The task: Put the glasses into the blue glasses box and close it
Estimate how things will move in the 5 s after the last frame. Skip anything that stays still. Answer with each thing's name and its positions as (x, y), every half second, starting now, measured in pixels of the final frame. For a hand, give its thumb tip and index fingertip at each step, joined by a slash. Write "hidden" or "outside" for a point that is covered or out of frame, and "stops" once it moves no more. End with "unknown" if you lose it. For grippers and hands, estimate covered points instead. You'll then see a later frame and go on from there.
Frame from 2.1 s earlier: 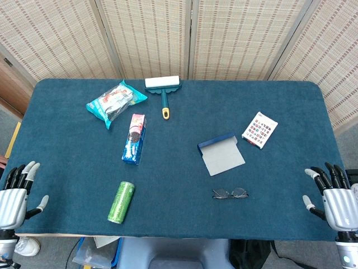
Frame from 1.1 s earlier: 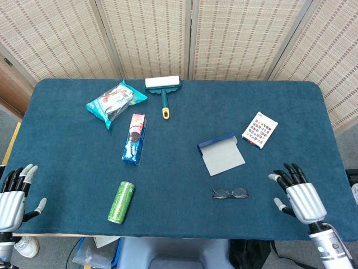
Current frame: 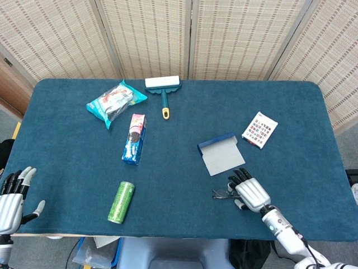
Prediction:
thin-framed glasses: (230, 194) (229, 195) (228, 196) (230, 188) (231, 164) (226, 157) (224, 157) (223, 157) (219, 152) (217, 149) (218, 147)
left robot hand: (43, 201)/(35, 169) (42, 202)/(35, 170) (41, 202)/(34, 170) (41, 202)/(34, 170) (41, 203)/(32, 171) (39, 204)/(30, 172) (39, 204)/(30, 172) (38, 205)/(30, 173) (37, 205)/(28, 173) stops
right robot hand: (235, 201)/(229, 187) (232, 198)/(227, 188) (229, 197)/(226, 189) (232, 188)/(228, 180) (233, 164)/(230, 156) (229, 157)/(224, 148) (228, 158)/(217, 139) (228, 159)/(211, 128) (223, 153)/(207, 121) (220, 149)/(205, 118) (221, 148)/(206, 116)

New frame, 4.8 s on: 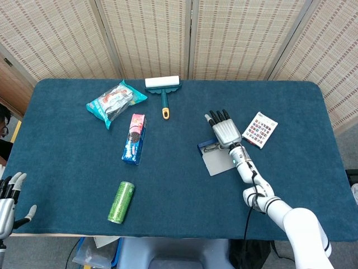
thin-framed glasses: (218, 147) (219, 149) (227, 152) (221, 148) (217, 146) (217, 145) (217, 145) (217, 145) (217, 145) (214, 143) (210, 140)
blue glasses box: (221, 154) (221, 154) (223, 153) (223, 153) (223, 153) (223, 153) (223, 153) (223, 153) (223, 153) (220, 151) (214, 147)
right robot hand: (220, 147)/(205, 115) (223, 150)/(208, 118) (232, 151)/(216, 119) (225, 149)/(210, 116) (220, 148)/(205, 116) (224, 152)/(208, 118) (237, 161)/(222, 128) (244, 166)/(230, 135) (244, 165)/(229, 135) (240, 162)/(226, 132) (234, 158)/(220, 130)

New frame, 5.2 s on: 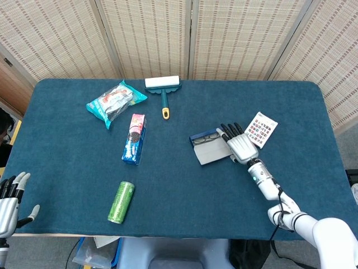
thin-framed glasses: (208, 138) (206, 137) (206, 137) (208, 141) (216, 155) (224, 163) (220, 154) hidden hidden hidden hidden
blue glasses box: (211, 146) (208, 141) (208, 141) (210, 145) (218, 159) (224, 164) (221, 156) (219, 152) (218, 149) stops
right robot hand: (232, 157)/(217, 129) (219, 152)/(212, 136) (217, 152)/(213, 140) (220, 156)/(216, 144) (230, 168)/(226, 157) (236, 168)/(232, 158) (231, 159)/(226, 148) (225, 151)/(219, 138) (222, 146)/(210, 122) (222, 149)/(209, 124) (226, 155)/(214, 132)

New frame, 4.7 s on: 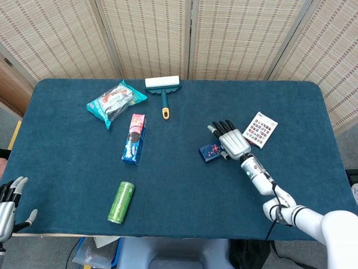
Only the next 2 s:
left robot hand: (36, 210)/(27, 178) (35, 211)/(26, 179) (35, 210)/(26, 178) (38, 206)/(29, 174) (40, 202)/(32, 171)
right robot hand: (223, 153)/(209, 127) (228, 156)/(217, 136) (225, 156)/(218, 139) (253, 161)/(248, 134) (275, 164)/(273, 130)

